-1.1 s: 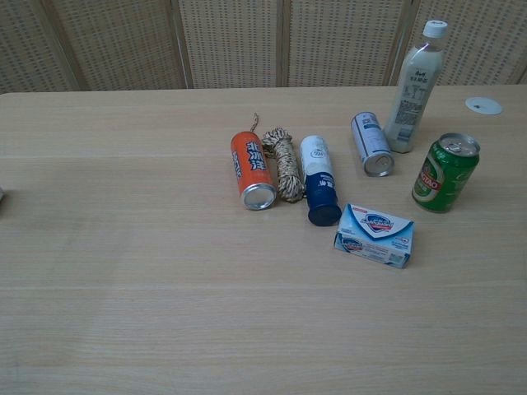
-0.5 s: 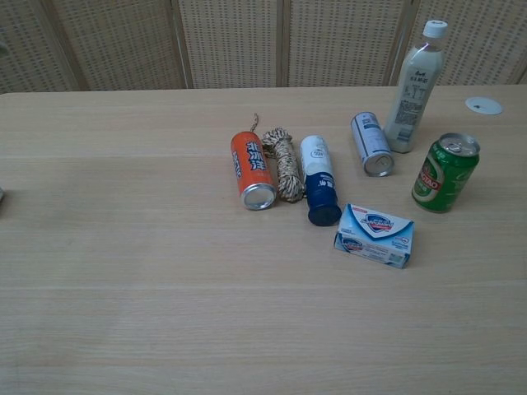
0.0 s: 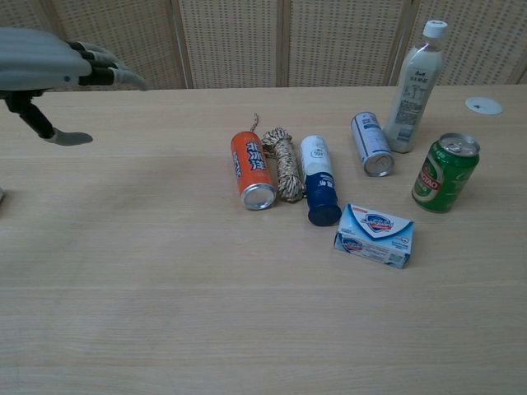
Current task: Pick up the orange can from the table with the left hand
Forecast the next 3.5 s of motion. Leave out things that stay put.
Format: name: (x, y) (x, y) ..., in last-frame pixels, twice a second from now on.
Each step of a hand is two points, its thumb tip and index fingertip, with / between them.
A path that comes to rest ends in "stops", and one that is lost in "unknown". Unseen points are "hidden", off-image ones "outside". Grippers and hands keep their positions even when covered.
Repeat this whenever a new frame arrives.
orange soda can: (253, 170) (253, 170) (253, 170) (253, 170) (231, 177) (225, 156) (202, 35) hidden
left robot hand: (91, 138)/(147, 88) (171, 163)/(226, 123) (208, 181)/(261, 145) (230, 198)/(282, 164) (223, 197)/(261, 171) (221, 174)/(253, 146) (206, 60)/(234, 13) outside

